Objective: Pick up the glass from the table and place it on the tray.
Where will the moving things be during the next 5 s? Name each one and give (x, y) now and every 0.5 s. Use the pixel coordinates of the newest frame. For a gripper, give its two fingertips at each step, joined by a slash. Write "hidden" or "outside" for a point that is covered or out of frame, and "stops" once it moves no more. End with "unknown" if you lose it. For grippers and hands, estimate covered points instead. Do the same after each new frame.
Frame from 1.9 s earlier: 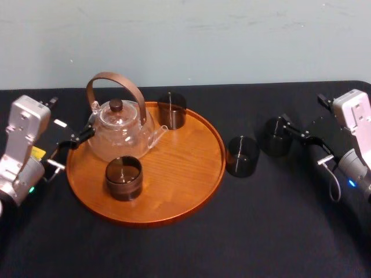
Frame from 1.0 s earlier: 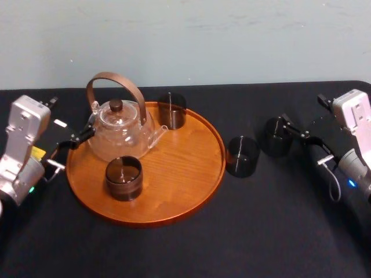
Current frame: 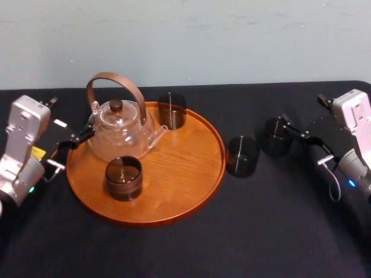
robot's right gripper: (286, 112)/(319, 95) (282, 114)/(315, 97) (266, 131)/(297, 114) (241, 154)/(269, 135) (238, 159)/(265, 142) (238, 165)/(265, 149) (236, 165)/(263, 149) (233, 159)/(259, 144) (228, 158)/(254, 144) (223, 155)/(248, 140) (223, 155)/(248, 140)

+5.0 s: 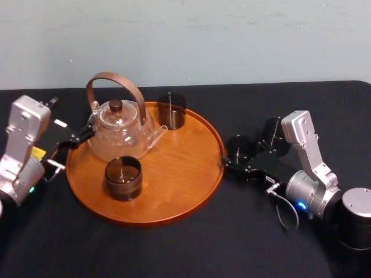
smoky glass cup: (240, 155) (241, 155) (238, 152) (236, 148) (220, 153) (201, 160) (186, 165) (177, 169) (173, 172) (171, 175) (169, 177)
robot's right gripper: (223, 155)/(248, 140) (224, 154)/(247, 141) (223, 153)/(246, 139) (219, 148)/(242, 132) (201, 153)/(224, 134) (179, 163)/(201, 143) (168, 169)/(189, 148) (160, 172)/(181, 151) (154, 175)/(174, 154) (150, 179)/(171, 157) (150, 181)/(170, 159)

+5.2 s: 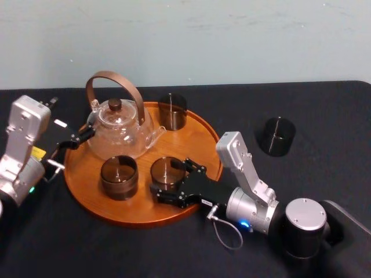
robot's right gripper: (150, 182)/(170, 160) (150, 185)/(170, 164) (150, 185)/(170, 164) (150, 187)/(172, 164) (153, 180)/(175, 156) (160, 175)/(183, 149) (187, 182)/(211, 156) (223, 187)/(248, 164) (259, 179)/(286, 162) (277, 164)/(306, 151) (273, 152)/(301, 140)

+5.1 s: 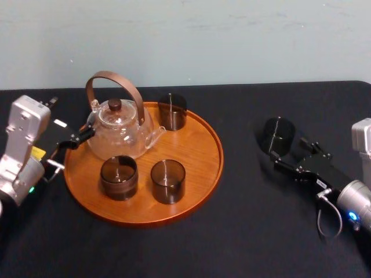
smoky glass cup: (278, 137) (278, 137) (278, 137) (278, 136) (278, 136) (276, 136) (276, 135) (276, 135) (275, 134) (269, 130) (250, 124)
robot's right gripper: (273, 150)/(301, 139) (275, 149)/(302, 139) (274, 139)/(302, 129) (276, 132)/(303, 123) (270, 133)/(297, 124) (266, 134)/(293, 124) (263, 131)/(290, 122) (261, 131)/(287, 122) (262, 130)/(286, 122) (259, 126)/(282, 116) (234, 121)/(256, 107)

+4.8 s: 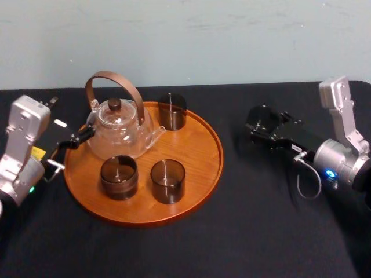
smoky glass cup: (262, 125) (231, 122) (219, 126) (206, 131) (202, 134) (199, 137) (198, 139) stops
robot's right gripper: (246, 123)/(269, 110) (216, 122)/(237, 107) (196, 127)/(216, 111) (189, 131)/(208, 115) (187, 134)/(206, 117) (184, 136)/(203, 120) (184, 140)/(203, 123) (184, 139)/(203, 123) (184, 139)/(203, 123) (184, 140)/(202, 124) (182, 141)/(200, 125)

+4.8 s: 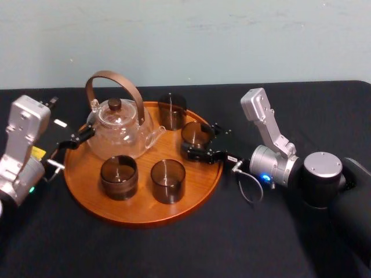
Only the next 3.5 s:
robot's right gripper: (182, 141)/(200, 125) (182, 141)/(201, 125) (182, 141)/(202, 123) (191, 127)/(213, 108) (215, 117)/(239, 97) (252, 113)/(280, 95) (261, 114)/(290, 98) (261, 114)/(289, 98)

